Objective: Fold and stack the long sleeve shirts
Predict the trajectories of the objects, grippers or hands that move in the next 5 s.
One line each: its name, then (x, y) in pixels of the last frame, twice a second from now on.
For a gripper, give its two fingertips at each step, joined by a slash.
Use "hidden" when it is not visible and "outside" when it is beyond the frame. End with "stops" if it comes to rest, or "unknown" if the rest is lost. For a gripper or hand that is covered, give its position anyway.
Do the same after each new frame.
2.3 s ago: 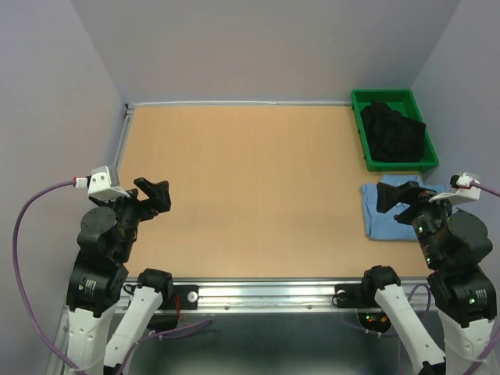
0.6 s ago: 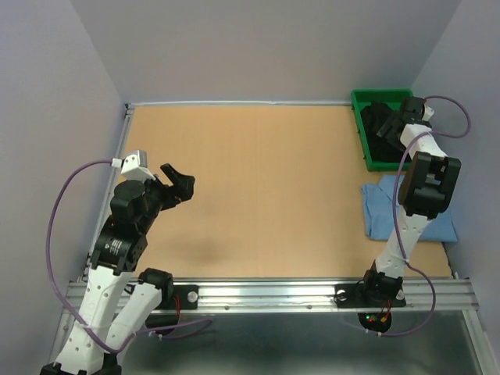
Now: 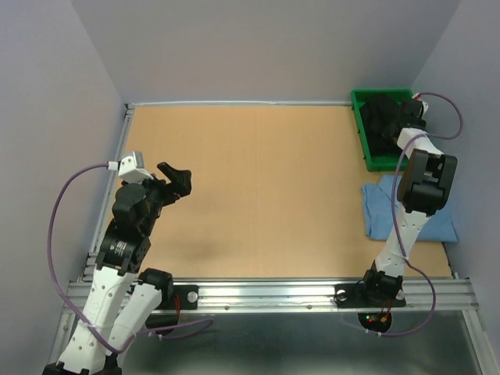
black long sleeve shirt: (388, 127) (332, 104) (275, 81) (261, 128) (254, 168) (252, 176) (260, 170) (286, 145) (276, 127) (277, 150) (288, 168)
robot's left gripper: (166, 180)/(190, 171) (172, 178)/(196, 171) (167, 177)/(192, 169) (167, 175)/(192, 168) (184, 181)/(207, 174) (199, 193)/(220, 184) (199, 194)/(220, 184) (188, 171)/(211, 162) (171, 151)/(196, 142) (162, 154)/(188, 144) (191, 175)/(213, 167)
robot's right gripper: (391, 135)/(391, 135) (373, 51)/(374, 51) (281, 62)/(282, 61) (290, 156)/(308, 152) (282, 168)/(297, 165) (274, 172)/(283, 169) (279, 134)/(279, 134) (292, 65)/(292, 65) (267, 42)/(267, 42) (336, 82)/(336, 82) (343, 159)/(343, 159)

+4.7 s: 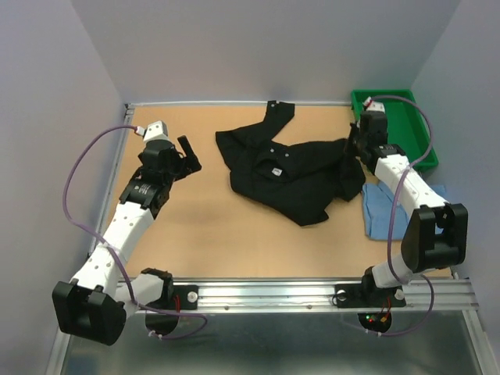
black long sleeve shirt: (287, 168) (289, 169) (290, 169) (284, 172) (268, 178) (228, 188) (224, 189) (222, 190) (221, 191) (221, 190) (228, 183)
robot's left gripper: (171, 167)/(196, 158) (206, 185)/(227, 177) (231, 188)/(241, 184) (247, 183)/(247, 183) (204, 172)/(204, 172) (174, 140)/(174, 140) (148, 170)/(168, 160) (169, 210)/(185, 198) (179, 214)/(192, 203) (188, 211)/(188, 211) (182, 201)/(182, 201)
robot's right gripper: (347, 144)/(347, 144) (337, 160)/(337, 160) (331, 161)/(331, 161) (328, 167)/(328, 167) (307, 190)/(307, 190) (297, 204)/(302, 205) (267, 190)/(280, 182) (226, 207)/(234, 195) (211, 200)/(218, 189) (217, 192)/(217, 192) (286, 122)/(286, 122)

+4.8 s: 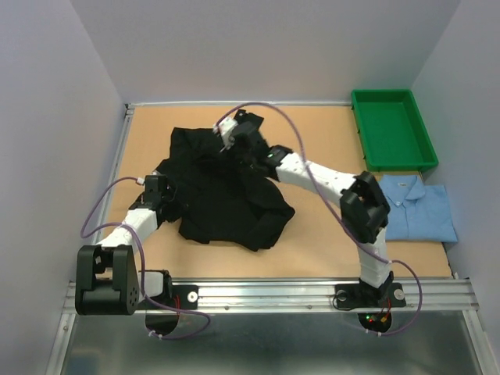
black long sleeve shirt: (223, 187) (236, 177) (251, 165) (256, 163) (259, 162) (259, 162) (258, 162) (256, 162) (263, 170) (268, 174) (267, 171)
robot's left gripper: (186, 210)/(186, 210) (187, 191)/(187, 191) (197, 163)/(198, 163) (185, 160)/(201, 152) (196, 203)/(211, 194) (197, 196)/(212, 189) (197, 194)/(211, 186) (197, 195)/(212, 187) (200, 209)/(214, 200) (213, 198)/(224, 190) (218, 162)/(218, 162)
robot's right gripper: (235, 155)/(235, 155) (315, 136)/(315, 136) (332, 136)/(334, 137) (310, 125)/(330, 125) (264, 202)/(280, 205) (255, 199)/(265, 204) (270, 174)/(270, 174) (300, 166)/(300, 166) (330, 179)/(334, 179) (312, 187)/(329, 185) (298, 200)/(313, 198)

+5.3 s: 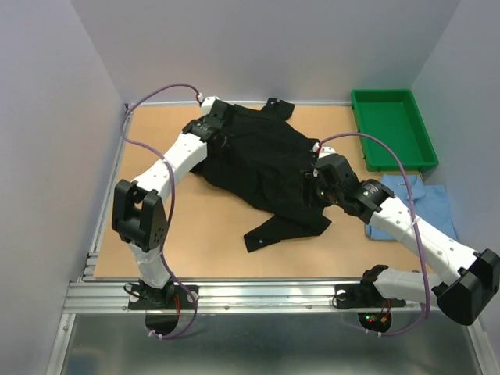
black long sleeve shirt: (266, 169) (261, 171) (255, 172) (255, 173) (255, 173) (250, 178) (247, 180) (251, 177) (252, 177) (258, 175) (263, 173)
robot's left gripper: (210, 147)/(216, 146) (195, 165)/(210, 158) (188, 198)/(199, 189) (171, 198)/(184, 188) (164, 198)/(177, 188) (164, 199)/(177, 189) (173, 212)/(185, 202) (180, 213)/(191, 202) (197, 207)/(202, 202) (187, 152)/(187, 152) (212, 160)/(212, 160)
robot's right gripper: (298, 198)/(313, 196) (284, 200)/(298, 196) (259, 215)/(269, 206) (236, 221)/(242, 210) (233, 210)/(233, 210) (230, 191)/(230, 191) (247, 212)/(247, 212) (269, 187)/(269, 187) (265, 190)/(265, 190) (267, 193)/(268, 192) (260, 204)/(272, 196)

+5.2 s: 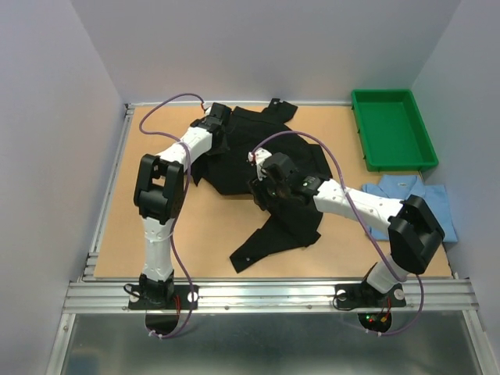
black long sleeve shirt: (265, 173) (265, 173) (264, 174) (264, 175) (263, 175) (257, 176) (245, 186) (241, 190) (240, 190) (248, 185) (259, 180)
robot's left gripper: (217, 153)/(217, 153) (226, 149)/(227, 149) (229, 154)/(230, 154) (229, 156)/(230, 156) (218, 149)/(231, 149) (173, 131)/(191, 123) (168, 161)/(187, 154) (160, 191)/(179, 182) (165, 194)/(183, 185) (177, 174)/(193, 166) (175, 156)/(191, 146)
robot's right gripper: (255, 200)/(267, 191) (233, 202)/(242, 186) (226, 191)/(233, 174) (228, 186)/(230, 181) (224, 183)/(224, 183) (209, 193)/(209, 193) (193, 241)/(194, 238) (212, 218)/(224, 205) (282, 174)/(297, 174) (306, 169)/(320, 173) (309, 162)/(324, 167)

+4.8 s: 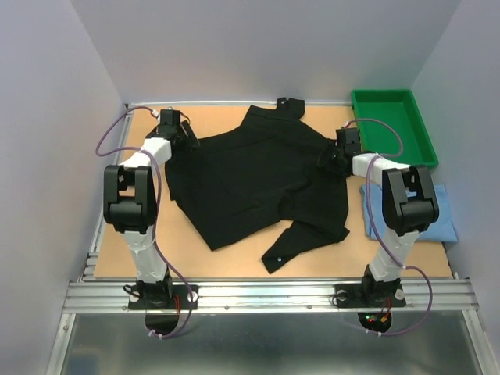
black long sleeve shirt: (259, 180) (259, 180) (259, 179) (266, 175) (266, 175) (266, 175) (266, 173) (266, 173) (266, 173) (261, 180) (254, 187)
robot's left gripper: (181, 155)/(196, 147) (181, 203)/(193, 194) (201, 217)/(203, 215) (220, 180)/(224, 178) (235, 183)/(242, 182) (214, 172)/(231, 167) (156, 176)/(176, 165) (151, 199)/(171, 187) (150, 195)/(169, 183) (147, 187)/(167, 174) (141, 183)/(162, 169)
robot's right gripper: (316, 165)/(331, 170) (282, 167)/(298, 166) (261, 204)/(276, 197) (260, 206)/(274, 198) (257, 208)/(271, 198) (239, 227)/(249, 209) (236, 218)/(243, 202) (235, 215)/(239, 204) (240, 207)/(240, 207) (208, 220)/(208, 220) (195, 275)/(197, 263)

